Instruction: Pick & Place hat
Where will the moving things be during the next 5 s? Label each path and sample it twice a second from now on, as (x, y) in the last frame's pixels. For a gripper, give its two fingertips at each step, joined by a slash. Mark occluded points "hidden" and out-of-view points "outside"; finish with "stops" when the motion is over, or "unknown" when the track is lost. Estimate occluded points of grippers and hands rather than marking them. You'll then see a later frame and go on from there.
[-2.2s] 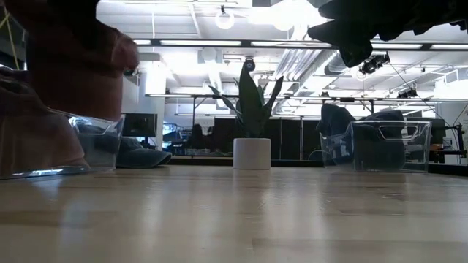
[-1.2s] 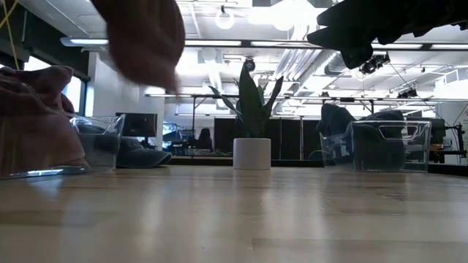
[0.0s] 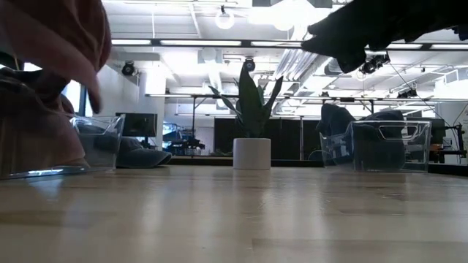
red baseball cap: (55, 33) (60, 45) (70, 71) (58, 73) (40, 73) (29, 84) (29, 86) (31, 83) (31, 82) (32, 83) (34, 79)
robot's left gripper: outside outside (103, 46)/(103, 46) (95, 57)/(95, 57) outside outside (33, 10)/outside outside outside (4, 23)/(4, 22) (48, 2)/(48, 2)
robot's right gripper: (309, 30)/(302, 45) (310, 36)/(303, 52) (313, 37)/(305, 53) (314, 34)/(305, 52) (313, 36)/(304, 53) (315, 38)/(306, 55) (315, 40)/(306, 57) (318, 46)/(308, 62) stops

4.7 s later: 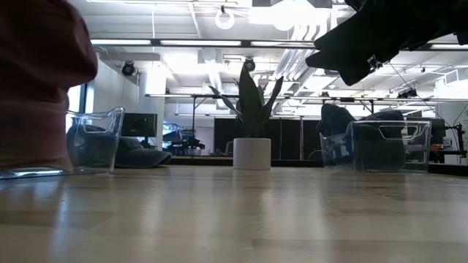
red baseball cap: (33, 82) (35, 77) (34, 88) (33, 100) (32, 95) (31, 91) (33, 92) stops
dark blue baseball cap: (117, 148) (117, 148) (117, 148) (117, 148) (117, 148) (117, 148) (117, 148) (117, 148) (117, 148) (122, 151) (127, 152)
robot's left gripper: (36, 19)/(36, 19) outside outside (49, 57)/(49, 57) (93, 24)/(93, 24) (120, 117)/(120, 117) (128, 120)/(128, 120) (157, 67)/(159, 68) (94, 88)/(111, 97) (93, 129)/(112, 133) (123, 137)/(124, 137)

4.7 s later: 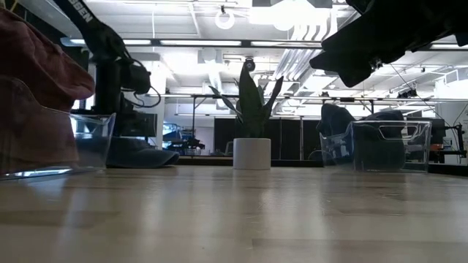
dark blue baseball cap: (124, 152) (128, 152) (132, 153) (137, 153) (150, 145) (168, 101) (192, 66) (228, 100) (275, 127) (318, 147) (314, 154)
robot's left gripper: (103, 139)/(116, 140) (135, 117)/(135, 117) (127, 87)/(131, 86) (111, 137)/(122, 140) (126, 140)/(126, 140) (160, 59)/(160, 59) outside (234, 32)/(234, 32) (317, 111)/(317, 111) (378, 68)/(387, 34) (275, 114)/(288, 113)
robot's right gripper: (323, 47)/(311, 63) (320, 50)/(309, 64) (319, 49)/(309, 65) (321, 48)/(310, 64) (326, 56)/(315, 72) (330, 48)/(317, 66) outside outside outside/(383, 8) (408, 20)/(382, 44) (341, 119)/(335, 125)

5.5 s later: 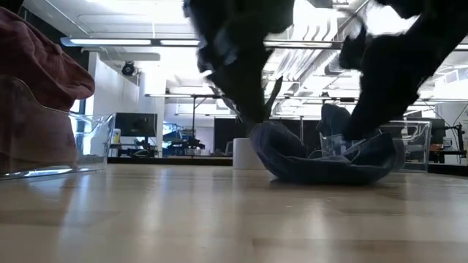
dark blue baseball cap: (325, 157) (325, 157) (327, 156) (323, 155) (319, 124) (311, 95) (293, 88) (282, 118) (298, 143) (321, 146) (320, 137)
robot's left gripper: (254, 106)/(265, 107) (272, 109)/(272, 122) (266, 146)/(259, 159) (243, 150)/(237, 166) (267, 108)/(264, 124) outside (226, 1)/(222, 2) (196, 46)/(197, 49) (212, 80)/(211, 76) (223, 110)/(225, 110) (224, 110)/(228, 110)
robot's right gripper: (344, 140)/(346, 143) (406, 144)/(380, 142) (419, 157)/(386, 147) (380, 175)/(356, 157) (354, 135)/(352, 133) outside (357, 33)/(356, 34) (320, 87)/(319, 90) (348, 97)/(343, 117) (420, 60)/(392, 89) (408, 148)/(397, 150)

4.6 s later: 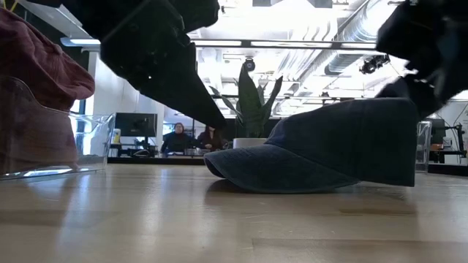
dark blue baseball cap: (325, 146) (319, 134) (312, 123) (324, 126) (340, 134) (351, 141) (360, 145) (366, 142) (373, 139) (368, 127) (369, 125)
robot's left gripper: (223, 110)/(225, 110) (220, 120)/(224, 121) (222, 155)/(224, 163) (240, 110)/(244, 110) (250, 151)/(253, 155) (249, 152)/(245, 158) (260, 147)/(256, 150) (264, 143)/(259, 146) (265, 142)/(261, 145) (269, 137)/(266, 139) (291, 91)/(298, 91)
robot's right gripper: (438, 94)/(408, 116) (391, 146)/(383, 147) (360, 85)/(357, 87) (352, 142)/(352, 142) (371, 68)/(370, 68) (417, 150)/(407, 148) (343, 102)/(343, 102) (353, 78)/(349, 81) (452, 94)/(420, 130) outside/(396, 43) (387, 5)/(360, 52)

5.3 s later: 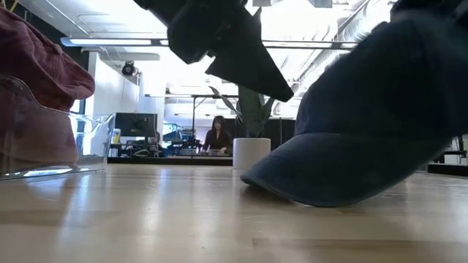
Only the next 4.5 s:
dark blue baseball cap: (373, 117) (350, 135) (351, 140) (344, 143) (349, 136) (366, 95) (366, 65) (365, 81) (371, 106) (375, 118)
robot's left gripper: (282, 76)/(290, 80) (291, 112)/(300, 121) (291, 98)/(300, 106) (296, 80)/(304, 84) (257, 73)/(261, 66) (251, 77)/(254, 67) (251, 78)/(253, 68) stops
robot's right gripper: outside/(381, 31) (382, 14)/(358, 59) (388, 49)/(366, 89) (353, 88)/(348, 104) (352, 79)/(352, 80) (363, 27)/(363, 27) (353, 12)/(353, 11) (360, 38)/(360, 38) (381, 71)/(381, 71) (388, 97)/(387, 96)

